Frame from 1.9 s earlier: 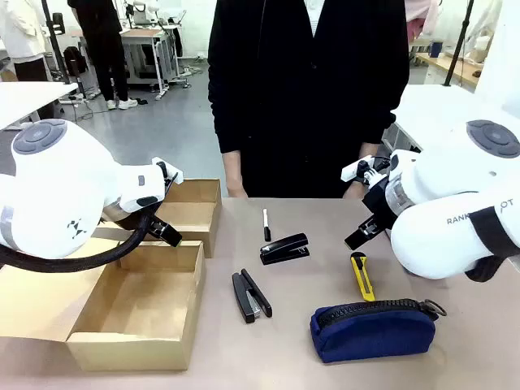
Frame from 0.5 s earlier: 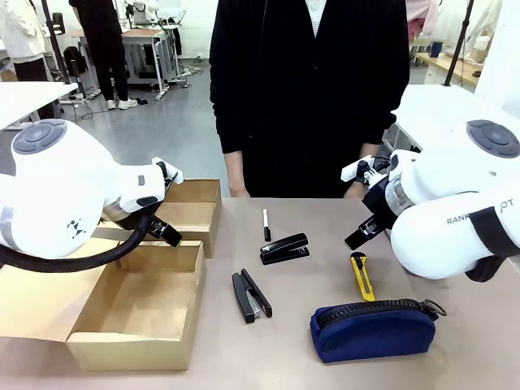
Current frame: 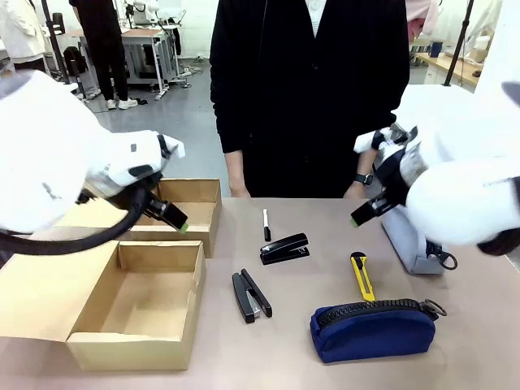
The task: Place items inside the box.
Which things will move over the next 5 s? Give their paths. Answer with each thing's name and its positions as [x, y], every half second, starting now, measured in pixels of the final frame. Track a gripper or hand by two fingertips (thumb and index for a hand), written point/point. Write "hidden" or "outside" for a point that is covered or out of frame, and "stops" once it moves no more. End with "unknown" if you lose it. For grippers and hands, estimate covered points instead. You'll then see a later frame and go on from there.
light blue pencil case: [416, 238] [416, 238] [416, 238] [416, 238] [416, 238] [416, 238] [381, 221] [346, 203] [302, 184] [229, 175] [170, 190]
hand on the left: [249, 203]/[243, 216] [249, 203]/[243, 216] [249, 203]/[243, 216] [250, 203]/[244, 216] [251, 203]/[245, 216] [252, 203]/[245, 216] [276, 183]/[271, 196] [301, 163]/[296, 177] [299, 147]/[294, 162] [234, 148]/[223, 163] [169, 169]/[155, 183]
hand on the right: [342, 204]/[346, 218] [342, 204]/[346, 218] [343, 204]/[347, 218] [347, 202]/[351, 216] [361, 195]/[365, 209] [375, 188]/[379, 202] [358, 186]/[367, 200] [340, 185]/[355, 197] [314, 166]/[325, 180] [306, 158]/[304, 172] [334, 193]/[334, 204]
robot's left gripper: [188, 227]/[158, 211] [116, 164]/[85, 179] outside outside outside outside stops
robot's right gripper: [385, 207]/[354, 221] [482, 165]/[457, 140] outside outside outside outside outside outside outside outside [504, 224]/[491, 226]

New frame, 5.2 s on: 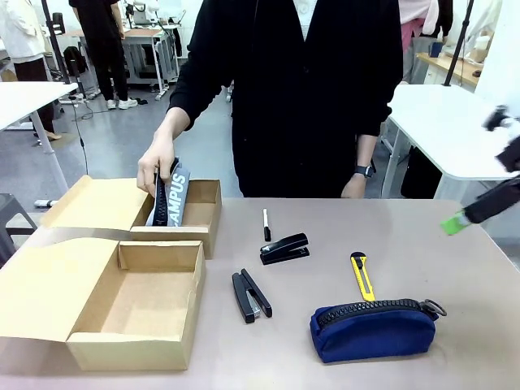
light blue pencil case: [169, 197] [169, 206] [171, 214] stops
glossy black stapler: [284, 249] [284, 249] [284, 249] [284, 249] [284, 249] [284, 249] [284, 249] [285, 250] [283, 251] [275, 254] [277, 261]
yellow utility knife: [362, 277] [362, 277] [362, 277] [362, 277] [362, 277] [362, 277] [362, 277] [362, 277] [362, 277] [362, 266] [362, 209]
hand on the left: [166, 180]/[153, 195] [168, 199]/[152, 203] [176, 214]/[158, 212] [246, 177]/[242, 183] [235, 199]/[228, 212] [219, 202]/[212, 215] [224, 201]/[218, 214] [237, 201]/[231, 214] [247, 200]/[241, 213] [250, 195]/[243, 209] [275, 181]/[266, 197]
hand on the right: [341, 201]/[344, 214] [339, 201]/[342, 214] [338, 201]/[341, 214] outside outside outside outside outside [352, 257]/[372, 273] [355, 262]/[370, 282] [356, 209]/[369, 223]
robot's right gripper: [461, 221]/[445, 229] [461, 223]/[448, 235] [352, 229]/[354, 259] [320, 228]/[324, 258] [303, 226]/[309, 256] [284, 235]/[291, 263] [284, 250]/[288, 267] [286, 251]/[289, 265] [285, 252]/[288, 262] [275, 254]/[277, 264] [279, 262]/[283, 274]

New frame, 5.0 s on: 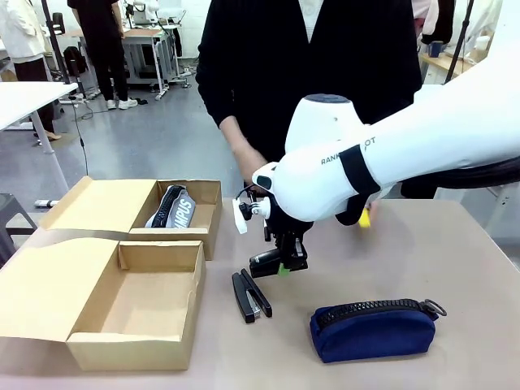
glossy black stapler: [277, 261] [278, 262] [293, 253] [343, 225] [299, 237] [300, 227] [214, 241] [148, 256] [145, 263] [183, 260] [174, 245]
yellow utility knife: [362, 209] hidden [200, 186] [197, 219] [197, 219] [197, 219] hidden hidden hidden [197, 219] hidden
hand on the left: [275, 181]/[266, 197] [285, 163]/[278, 174] [204, 184]/[190, 184] [206, 208]/[192, 215] [239, 198]/[231, 208] [232, 198]/[225, 210] outside outside [225, 201]/[218, 213] [234, 199]/[227, 212] outside
hand on the right: [356, 209]/[369, 223] [318, 161]/[327, 175] outside [347, 202]/[351, 215] outside [331, 197]/[336, 213] outside outside outside outside outside
robot's right gripper: [279, 262]/[283, 274] [279, 264]/[283, 276] [287, 253]/[290, 265] [361, 227]/[363, 239] [294, 242]/[289, 254] [308, 234]/[304, 244] [222, 246]/[206, 247] [145, 262]/[124, 259] [153, 269]/[134, 266] [202, 269]/[185, 266] [183, 244]/[163, 241]

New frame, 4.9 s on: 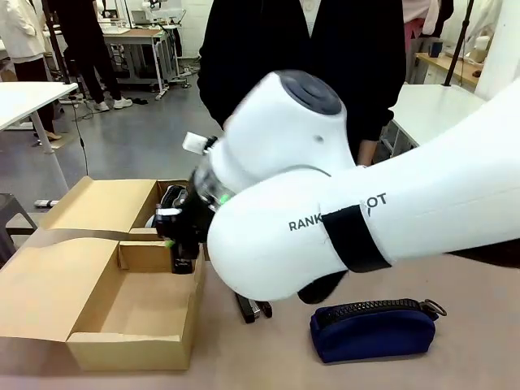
glossy black stapler: [180, 242] [146, 257] [155, 275] [164, 293] [171, 307] stops
hand on the left: outside outside outside outside [213, 205]/[198, 215] [213, 206]/[199, 216] [254, 175]/[248, 184] [245, 187]/[239, 199] [222, 201]/[214, 214] stops
robot's right gripper: [189, 247]/[170, 245] [154, 261]/[134, 261] [135, 276]/[115, 276] [148, 277]/[99, 277] [149, 276]/[100, 276] [153, 272]/[99, 269] [205, 286]/[153, 273] [205, 291]/[153, 277] [258, 237]/[219, 199] [393, 231]/[368, 178] outside

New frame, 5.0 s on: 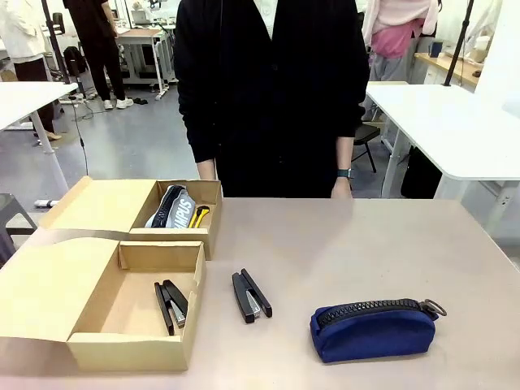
dark grey stapler: [252, 296] [252, 296] [252, 296] [252, 296] [245, 273] [229, 217] [212, 195] [202, 213] [206, 216] stops
hand on the left: [219, 203]/[211, 216] [219, 202]/[212, 215] [246, 192]/[242, 205] [277, 223]/[271, 243] [263, 267]/[245, 294] [241, 210]/[219, 235] [219, 188]/[196, 206] [207, 207]/[189, 218] [233, 193]/[222, 206] [256, 178]/[253, 189] [234, 199]/[228, 212]
hand on the right: [331, 200]/[336, 214] [331, 200]/[336, 214] [337, 202]/[341, 215] [347, 203]/[351, 216] [350, 202]/[354, 215] [351, 203]/[355, 216] [350, 204]/[354, 217] [348, 205]/[352, 218] [345, 204]/[349, 217] [337, 203]/[341, 216] [328, 200]/[332, 214]
robot's right gripper: outside outside outside outside [503, 262]/[492, 216] [455, 259]/[429, 232] [416, 267]/[403, 274] [378, 282]/[385, 314] [372, 302]/[388, 338] [367, 306]/[386, 342] [367, 312]/[384, 342]

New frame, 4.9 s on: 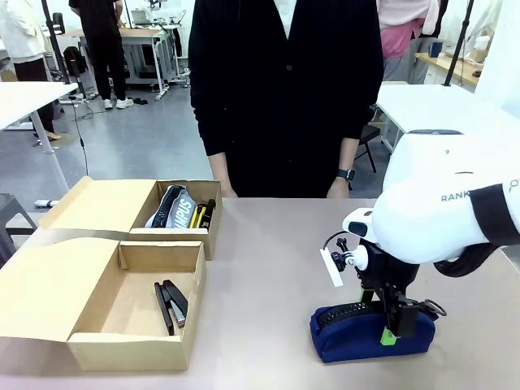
navy blue pencil case: [375, 331] [375, 331] [376, 334] [376, 337] [364, 315] [341, 272] [336, 277] [351, 249] [365, 228] [376, 236] [388, 244]
cardboard box with hinged lid: [139, 216] [139, 216] [139, 216] [139, 216] [139, 216] [139, 216] [148, 200] [164, 208] [176, 214] stops
hand on the left: [237, 198]/[231, 211] [223, 202]/[215, 214] [223, 202]/[215, 215] [228, 198]/[221, 211] [202, 193]/[204, 207] [140, 175]/[148, 180] [138, 145]/[141, 158] [182, 159]/[173, 166] [218, 171]/[199, 173] [223, 175]/[206, 179] [228, 180]/[212, 184]
hand on the right: [327, 200]/[332, 214] [328, 200]/[333, 214] [329, 204]/[334, 217] [324, 192]/[326, 202] [283, 173]/[282, 183] [142, 188]/[128, 206] [125, 193]/[113, 219] [169, 202]/[163, 219] [205, 210]/[205, 221] [207, 214]/[210, 226] [210, 217]/[214, 230]
robot's right gripper: [367, 310]/[384, 343] [374, 327]/[378, 335] [376, 333]/[379, 338] [378, 336]/[379, 338] [360, 313]/[359, 315] [339, 275]/[337, 276] [329, 278]/[327, 278] [275, 266]/[272, 265] [367, 216]/[364, 213] [387, 220]/[384, 217] [382, 240]/[379, 238]

